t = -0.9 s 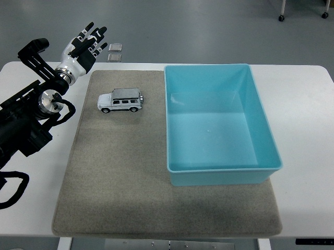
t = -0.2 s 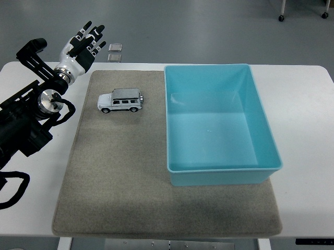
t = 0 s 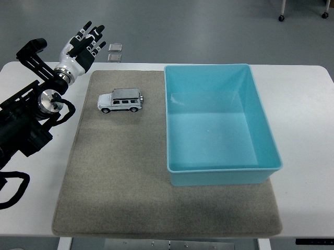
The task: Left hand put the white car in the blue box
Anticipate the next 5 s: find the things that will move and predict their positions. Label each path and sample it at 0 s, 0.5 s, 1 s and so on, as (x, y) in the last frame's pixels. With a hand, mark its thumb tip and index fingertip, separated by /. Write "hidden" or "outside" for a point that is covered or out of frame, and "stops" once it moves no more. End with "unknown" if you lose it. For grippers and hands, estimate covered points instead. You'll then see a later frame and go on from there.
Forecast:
white toy car: (121, 101) (121, 101) (121, 101) (121, 101) (121, 101) (121, 101) (121, 101) (121, 101) (121, 99) (123, 94) (128, 73)
left robot hand: (103, 27)/(91, 22) (104, 28)/(91, 22) (124, 39)/(110, 27) (135, 54)/(127, 28) (135, 77)/(143, 44) (124, 108)/(145, 80) (127, 106)/(146, 77) (127, 108)/(144, 84) (128, 106)/(138, 88) (130, 100)/(139, 82) (135, 79)/(145, 60)

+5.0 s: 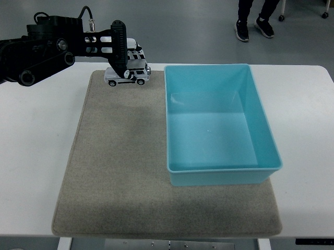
white toy car: (128, 73) (143, 57) (187, 64) (203, 91) (200, 108) (200, 117) stops
left robot hand: (135, 79)/(145, 60) (151, 64)/(162, 43) (193, 73)/(209, 50) (207, 99)/(226, 79) (204, 117)/(221, 98) (203, 122)/(221, 105) (204, 118)/(227, 98) (199, 95)/(220, 68) (174, 59)/(185, 25) (145, 38)/(139, 2) (127, 23)/(107, 4)

